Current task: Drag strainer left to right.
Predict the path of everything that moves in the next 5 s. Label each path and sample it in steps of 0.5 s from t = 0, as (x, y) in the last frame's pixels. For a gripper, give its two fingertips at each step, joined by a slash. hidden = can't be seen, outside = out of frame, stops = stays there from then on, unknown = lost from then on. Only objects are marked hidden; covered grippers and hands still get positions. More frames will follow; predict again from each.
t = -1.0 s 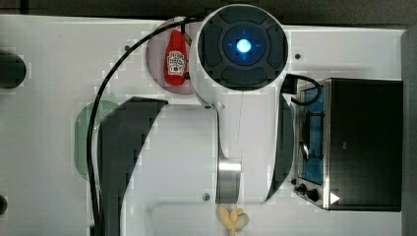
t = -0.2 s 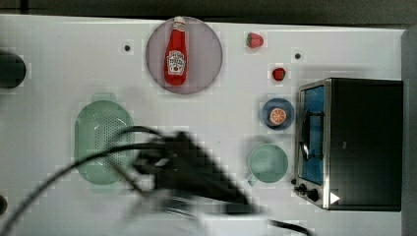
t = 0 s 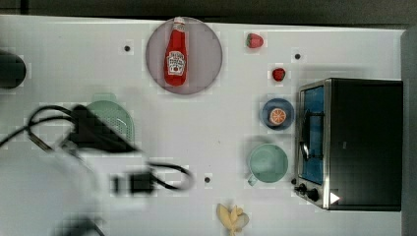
green oval strainer: (104, 142) (104, 142) (104, 142) (104, 142) (104, 142) (108, 143) (121, 141) (145, 135) (183, 135) (203, 136) (212, 139)
gripper: (146, 176)/(108, 144) (79, 182)/(59, 154) (70, 181)/(66, 149) (88, 170)/(87, 142) (110, 160)/(111, 134) (122, 165)/(123, 139) (137, 160)/(139, 134) (166, 151)/(168, 125) (202, 152)/(203, 126) (220, 152)/(222, 126) (229, 154)/(229, 129)

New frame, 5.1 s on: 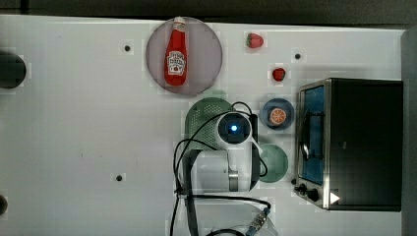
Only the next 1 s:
gripper: (231, 156)/(231, 130) (233, 153)/(230, 127) (236, 150)/(226, 116)

